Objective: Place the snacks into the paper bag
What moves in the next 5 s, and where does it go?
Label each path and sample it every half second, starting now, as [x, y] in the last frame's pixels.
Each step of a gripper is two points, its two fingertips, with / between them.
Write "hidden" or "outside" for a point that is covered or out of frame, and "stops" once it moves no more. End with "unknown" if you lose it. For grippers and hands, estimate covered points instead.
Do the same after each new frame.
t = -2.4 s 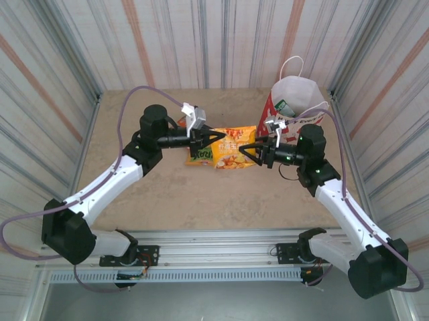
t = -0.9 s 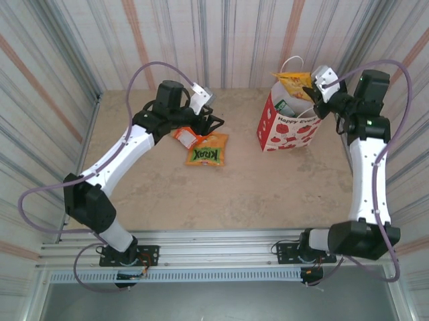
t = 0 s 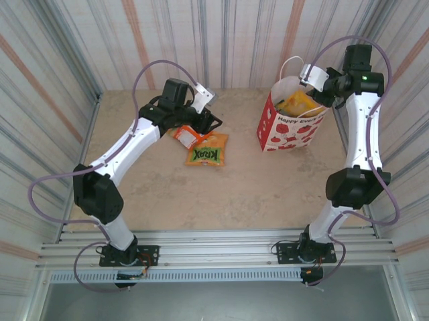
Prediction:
yellow snack packet: [301, 106] [298, 119] hidden hidden [298, 119] stops
orange and white snack packet: [190, 132] [190, 132] [190, 132] [190, 132] [190, 132] [190, 132] [190, 132] [190, 132] [190, 131] [191, 129] [187, 122]
robot's left gripper: [210, 114]/[220, 123] [207, 116]/[219, 124] [183, 130]/[193, 128] [170, 148]/[177, 140] [170, 145]/[175, 136] [171, 144]/[176, 135] [172, 143]/[177, 135] [174, 137]/[179, 129] [180, 132]/[183, 126] [181, 129]/[182, 126] [175, 112]/[177, 110]
robot's right gripper: [307, 94]/[311, 85] [298, 94]/[305, 82] [256, 102]/[264, 87] [220, 116]/[232, 108] [197, 118]/[210, 115] [188, 126]/[202, 124] [188, 128]/[200, 127] [190, 129]/[200, 129] [190, 129]/[200, 129] [189, 127]/[201, 128] [194, 112]/[207, 111]

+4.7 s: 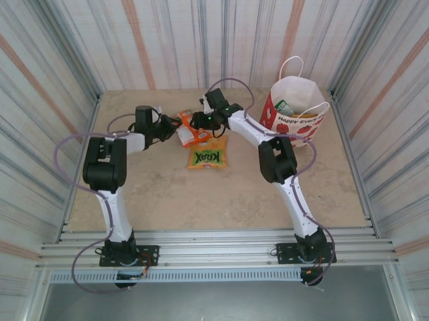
orange and white snack packet: [191, 128] [184, 116] [196, 113] [204, 113] [213, 113] [255, 87] [279, 85] [297, 89] [302, 103] [302, 111] [303, 112]
robot's left gripper: [180, 125]/[181, 123] [174, 109]/[176, 107] [184, 104]/[185, 104] [195, 105]/[196, 106] [194, 102]/[198, 107] [184, 103]/[195, 110] [189, 110]/[200, 118] [195, 114]/[205, 122] [197, 115]/[207, 122] [198, 113]/[208, 120] [193, 119]/[204, 123]
robot's right gripper: [191, 125]/[203, 125] [197, 111]/[210, 109] [209, 109]/[219, 106] [211, 112]/[216, 108] [218, 111]/[219, 111] [256, 92]/[256, 91] [298, 68]/[299, 67] [303, 84]/[304, 83] [307, 99]/[308, 98] [305, 98]/[309, 86] [292, 98]/[299, 82]

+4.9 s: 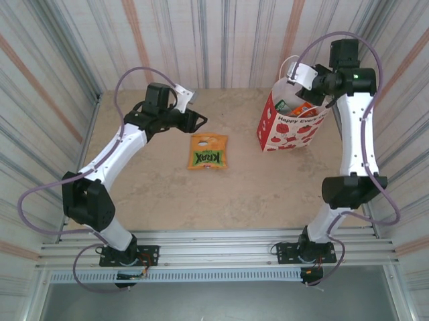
orange Krax snack packet: [208, 151] [208, 151] [208, 151] [208, 151] [208, 151] [208, 151] [208, 150] [206, 147] [204, 127] [208, 109] [227, 98]
robot's left gripper: [195, 115]/[206, 121] [183, 141]/[193, 139] [180, 150]/[188, 144] [183, 157]/[190, 151] [184, 157]/[191, 151] [187, 156]/[193, 150] [196, 151]/[201, 146] [200, 147]/[202, 145] [197, 126]/[198, 126] [198, 107]/[199, 107] [212, 96]/[212, 96]
robot's right gripper: [297, 95]/[303, 81] [255, 115]/[264, 100] [217, 133]/[232, 125] [206, 146]/[223, 144] [215, 153]/[228, 152] [216, 156]/[226, 155] [215, 157]/[225, 156] [215, 155]/[227, 155] [214, 131]/[228, 129] [224, 124]/[239, 117] [238, 112]/[250, 101]

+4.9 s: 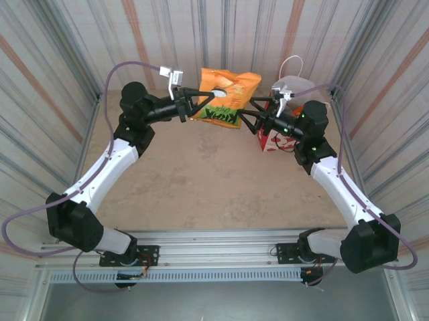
orange Krax snack packet: [226, 98] [236, 100] [245, 102] [287, 70] [301, 70] [301, 88] [299, 99] [297, 105] [297, 107] [297, 110] [297, 111]
robot's left gripper: [212, 95]/[213, 96] [225, 94]/[225, 95] [226, 92]/[228, 97] [202, 97]/[213, 101] [199, 106]/[210, 111] [201, 108]/[212, 111] stops
robot's right gripper: [239, 112]/[250, 100] [247, 109]/[250, 100] [254, 104]/[255, 103] [301, 63]/[302, 62] [308, 69]/[309, 68] [305, 90]/[305, 90] [312, 98]/[312, 96] [308, 99]/[313, 87] [299, 102]/[303, 92] [291, 104]/[291, 104] [287, 111]/[290, 104]

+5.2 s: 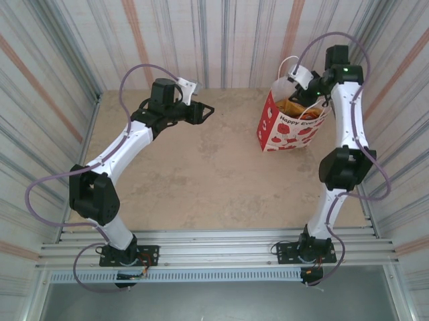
orange and white snack packet: [303, 118] [303, 118] [302, 118] hidden hidden [235, 137] [230, 137] [223, 137] [223, 137] [223, 137] [219, 138]
orange Krax snack packet: [297, 111] [297, 111] [296, 111] [292, 112] [274, 116] [241, 128] [224, 132] [217, 130] stops
red and white paper bag: [292, 115] [292, 115] [291, 115] [289, 116] [274, 120] [240, 131] [221, 134] [214, 133] stops
robot's left gripper: [203, 107]/[213, 110] [201, 106]/[212, 109] [201, 110]/[211, 113] [199, 114]/[209, 117] [186, 118]/[197, 121] [155, 135]/[168, 135] [150, 146]/[163, 146] [158, 150]/[168, 148] [172, 146]/[182, 144] [180, 146]/[189, 144] [185, 141]/[194, 139]
robot's right gripper: [289, 100]/[295, 89] [278, 84]/[290, 74] [271, 94]/[283, 95] [264, 104]/[267, 104] [254, 109]/[254, 109] [210, 125]/[210, 125] [181, 124]/[184, 125] [176, 106]/[190, 109] [246, 106]/[258, 111] [248, 136]/[254, 139] [242, 147]/[245, 149]

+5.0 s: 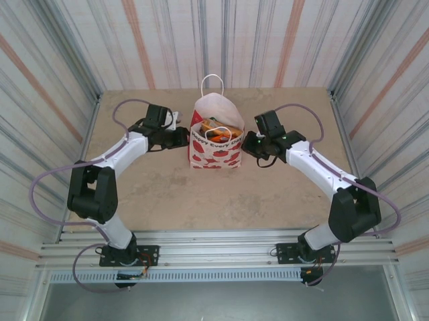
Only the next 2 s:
robot's left gripper: [185, 142]/[194, 140] [182, 136]/[193, 134] [136, 138]/[161, 139] [127, 156]/[151, 156] [125, 152]/[148, 150]
robot's right gripper: [242, 147]/[246, 149] [248, 140]/[257, 144] [280, 142]/[303, 147] [285, 153]/[307, 155] [283, 149]/[304, 150]

